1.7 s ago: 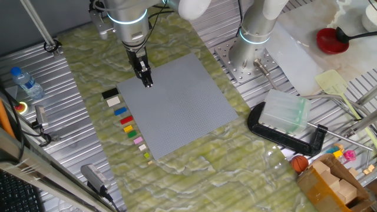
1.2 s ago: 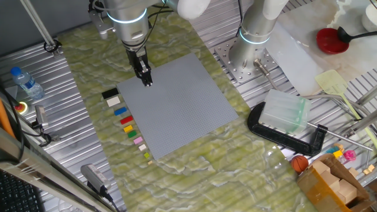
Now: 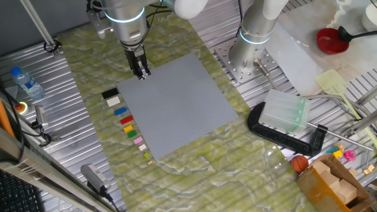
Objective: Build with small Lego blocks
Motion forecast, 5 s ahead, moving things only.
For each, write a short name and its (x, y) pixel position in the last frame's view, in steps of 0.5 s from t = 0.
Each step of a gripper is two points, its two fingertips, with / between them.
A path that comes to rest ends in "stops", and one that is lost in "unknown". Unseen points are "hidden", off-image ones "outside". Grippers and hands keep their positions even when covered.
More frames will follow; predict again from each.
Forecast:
black ladle: (354, 35) (354, 34) (356, 31) (357, 27) (357, 25) (358, 22) stops
black two-finger gripper: (145, 78)/(142, 71) (145, 79)/(141, 72) (147, 83)/(143, 76) (149, 91)/(145, 84) (150, 105)/(146, 98) (144, 113)/(141, 106) (140, 120)/(137, 113) (139, 122)/(136, 115) (137, 123)/(135, 116) stops

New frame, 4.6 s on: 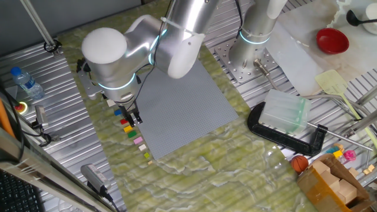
black ladle: (359, 19) (360, 20) (360, 21) (361, 21) (368, 12) (373, 6) (375, 6) (376, 5) hidden (376, 10) (375, 11)
black two-finger gripper: (137, 125)/(134, 118) (136, 125)/(133, 118) (135, 125)/(132, 118) (134, 125)/(131, 118) (134, 124)/(131, 117) (132, 123)/(129, 115) (129, 121)/(126, 114) stops

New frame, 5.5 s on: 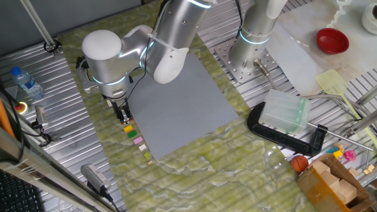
black two-finger gripper: (127, 122)/(124, 116) (127, 123)/(124, 116) (127, 123)/(125, 117) (128, 124)/(125, 117) (128, 124)/(125, 117) (128, 124)/(125, 117) (128, 123)/(125, 117) (127, 122)/(125, 118) (127, 121)/(125, 117) (130, 120)/(127, 115) (134, 118)/(132, 113)

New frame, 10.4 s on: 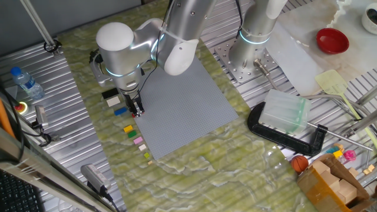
black two-finger gripper: (139, 115)/(137, 111) (139, 115)/(137, 111) (139, 115)/(137, 111) (139, 115)/(137, 111) (139, 115)/(137, 111) (140, 115)/(137, 111) (140, 115)/(137, 109) (140, 114)/(137, 108) (141, 112)/(138, 106) stops

